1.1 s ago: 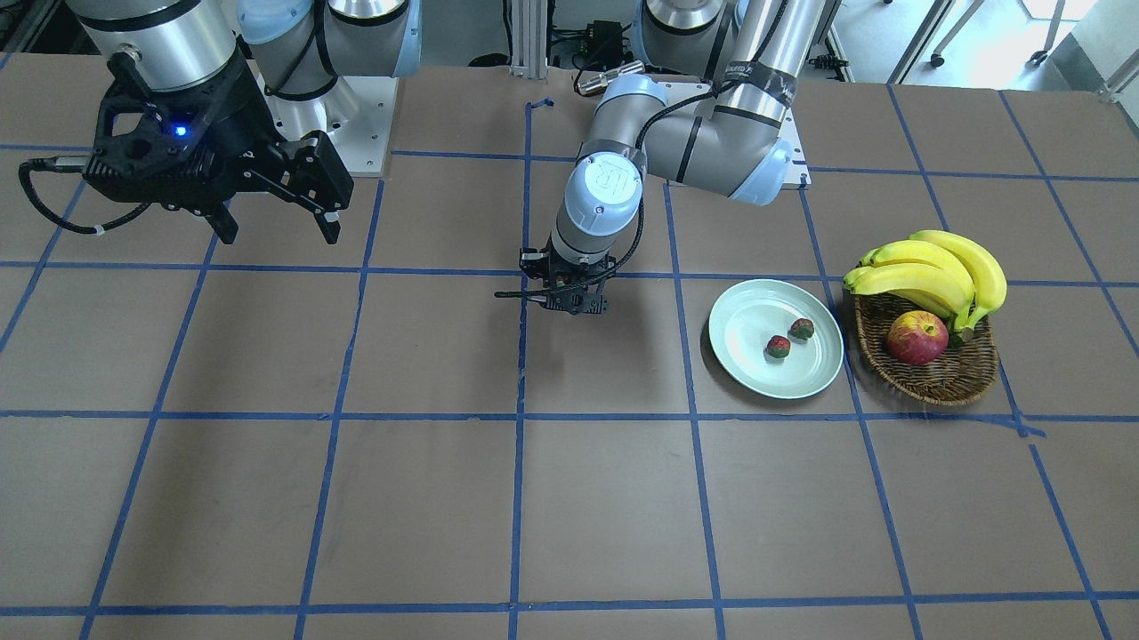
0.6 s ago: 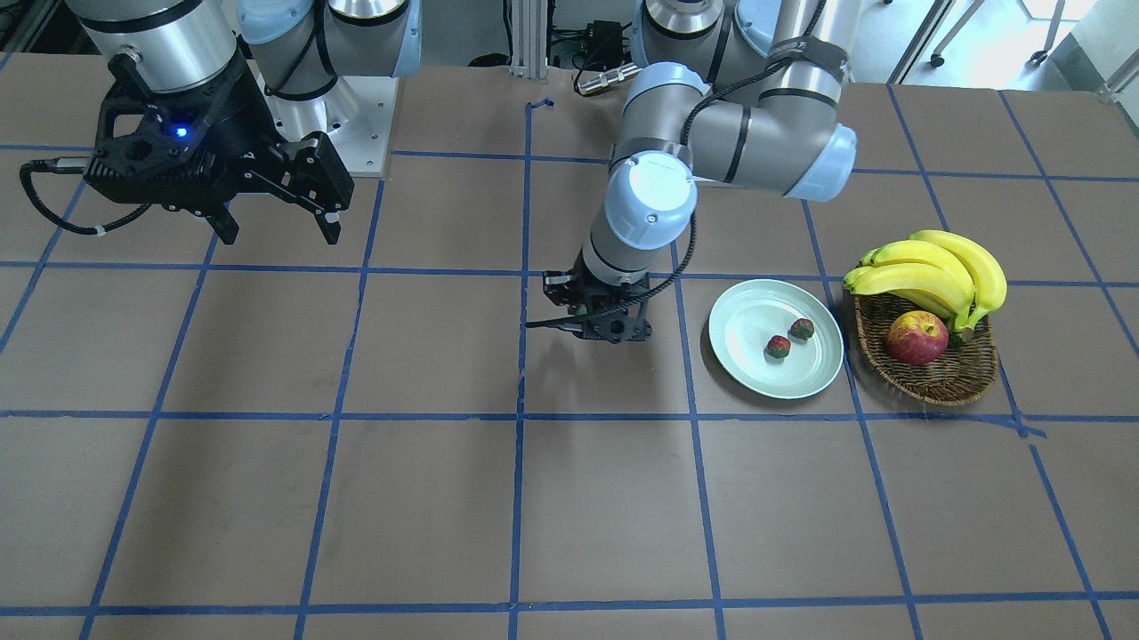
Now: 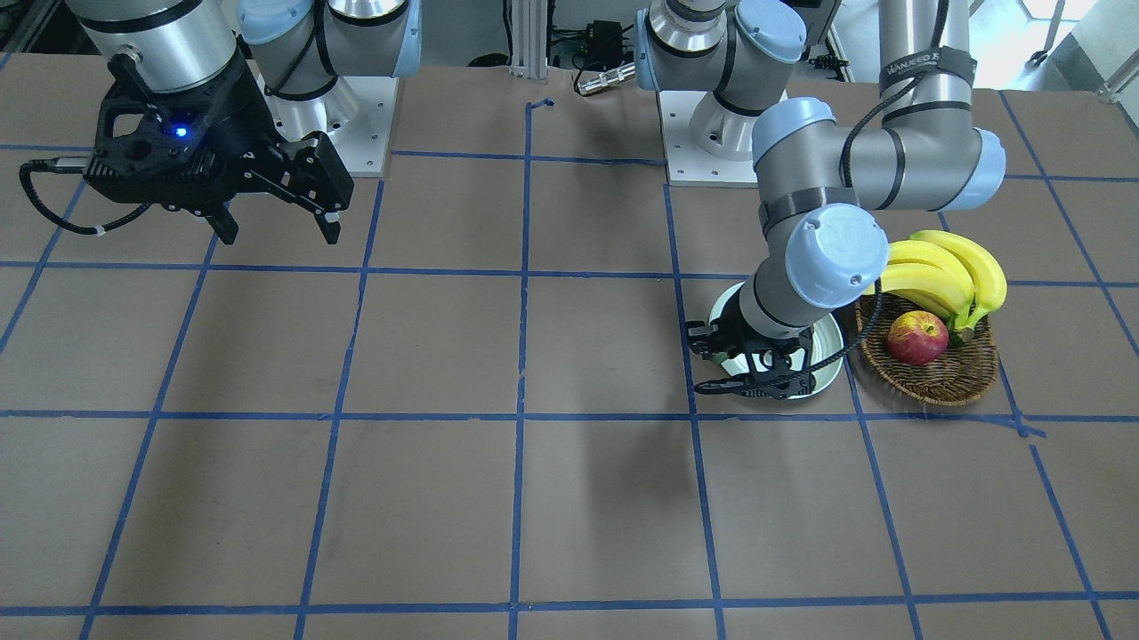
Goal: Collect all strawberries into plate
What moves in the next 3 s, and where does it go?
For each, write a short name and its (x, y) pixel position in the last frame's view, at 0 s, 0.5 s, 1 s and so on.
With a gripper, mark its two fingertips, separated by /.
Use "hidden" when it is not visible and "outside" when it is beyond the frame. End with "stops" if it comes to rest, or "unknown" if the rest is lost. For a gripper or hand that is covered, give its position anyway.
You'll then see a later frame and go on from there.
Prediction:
robot's left gripper: (726, 351)/(705, 351) (777, 342)/(757, 343) (803, 341)/(754, 344) (846, 350)/(782, 356) (899, 333)/(826, 343) (901, 295)/(822, 303) (862, 262)/(779, 266)
robot's right gripper: (331, 237)/(238, 237) (331, 237)/(237, 237) (320, 232)/(224, 229) (311, 230)/(214, 226) stops

